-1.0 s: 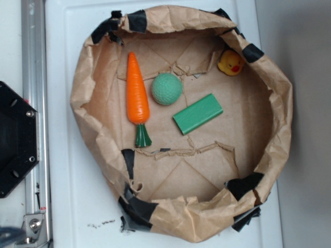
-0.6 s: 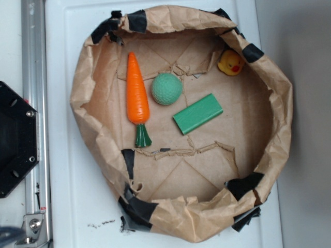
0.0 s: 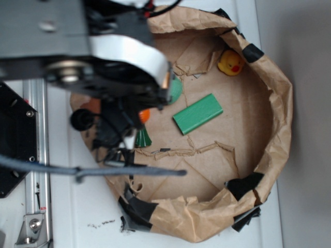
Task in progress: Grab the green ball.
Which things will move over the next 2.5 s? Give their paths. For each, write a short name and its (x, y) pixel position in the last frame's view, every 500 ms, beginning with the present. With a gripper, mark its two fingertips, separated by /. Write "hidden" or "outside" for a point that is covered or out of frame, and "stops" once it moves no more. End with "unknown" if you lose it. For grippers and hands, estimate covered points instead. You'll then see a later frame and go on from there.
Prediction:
green dimpled ball: (167, 89) hidden hidden hidden hidden (172, 93)
black robot gripper: (124, 121)/(132, 54) (153, 113)/(163, 59) (161, 103)/(173, 65) (167, 103)/(177, 61) (174, 103)/(181, 57) (178, 103)/(184, 54)

